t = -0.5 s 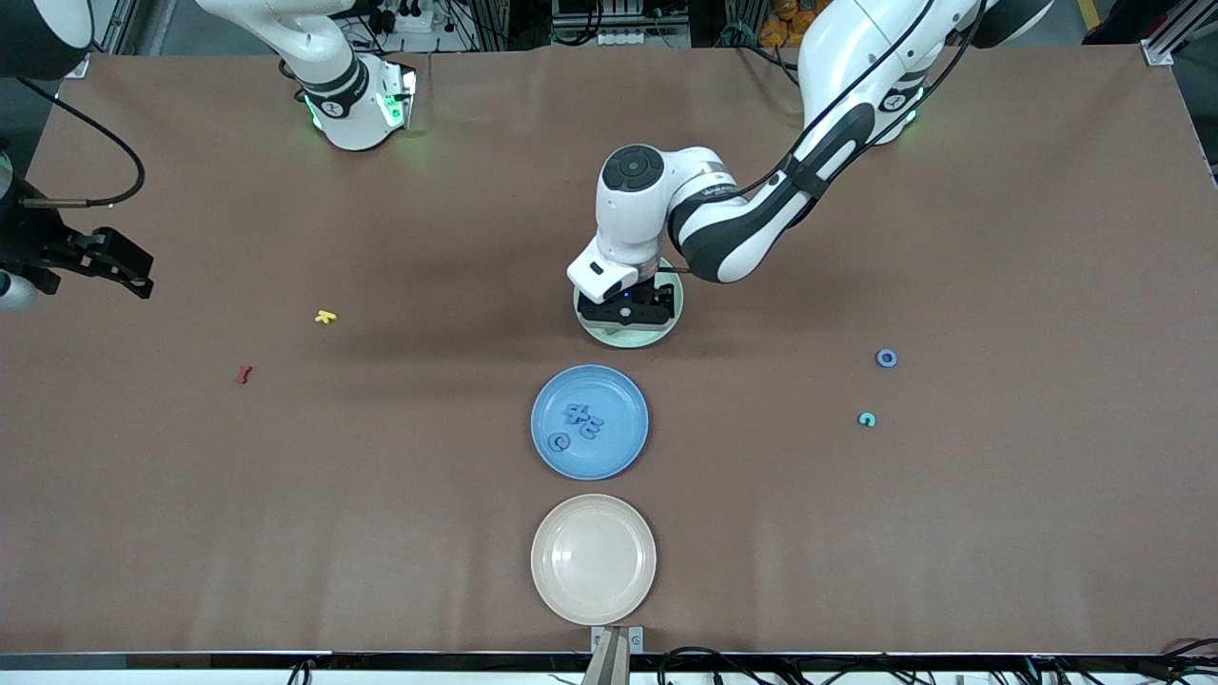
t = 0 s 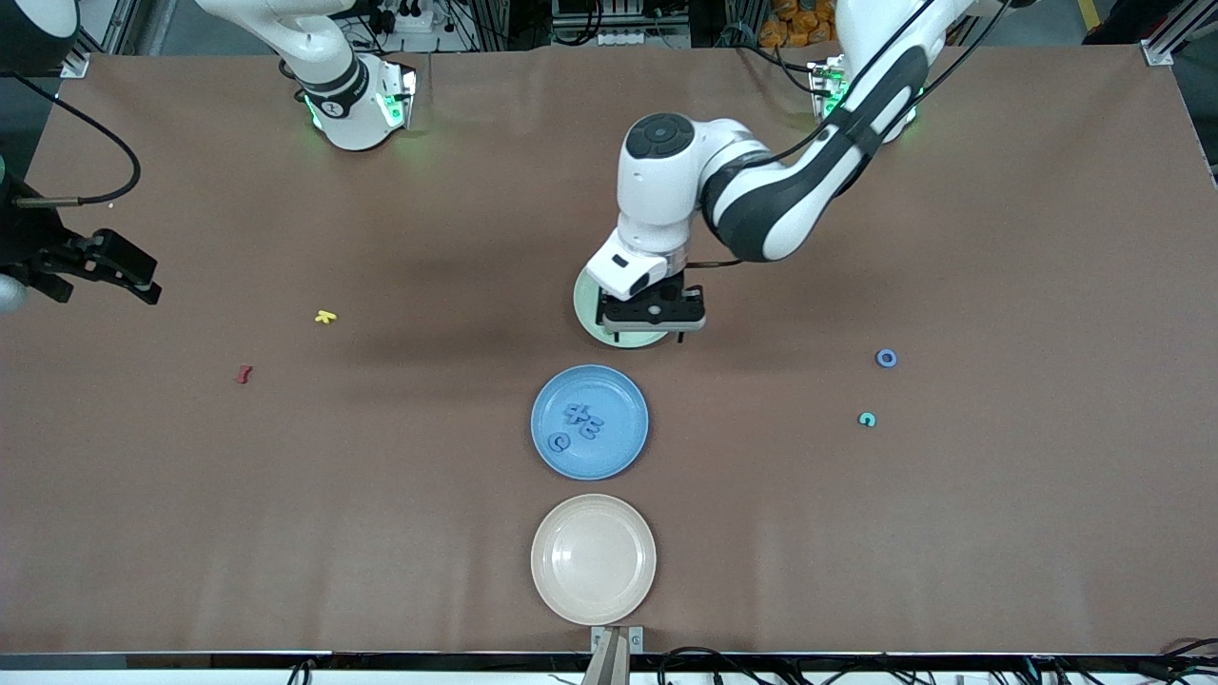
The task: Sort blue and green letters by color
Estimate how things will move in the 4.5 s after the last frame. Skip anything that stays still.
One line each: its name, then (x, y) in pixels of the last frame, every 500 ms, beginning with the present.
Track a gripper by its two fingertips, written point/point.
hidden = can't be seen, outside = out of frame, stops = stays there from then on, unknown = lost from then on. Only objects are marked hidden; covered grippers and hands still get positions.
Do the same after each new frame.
robot's left gripper: (618, 337)/(675, 337) (682, 349)/(748, 344) (765, 346)/(839, 347) (872, 321)/(948, 329) (975, 281)/(1055, 287) (1033, 255)/(1117, 259) (1031, 246)/(1116, 251) (1022, 239)/(1109, 246) (1015, 238)/(1102, 247) (1009, 245)/(1094, 253)
robot's right gripper: (74, 295)/(155, 297) (105, 312)/(180, 313) (119, 308)/(192, 307) (102, 276)/(177, 275) stops

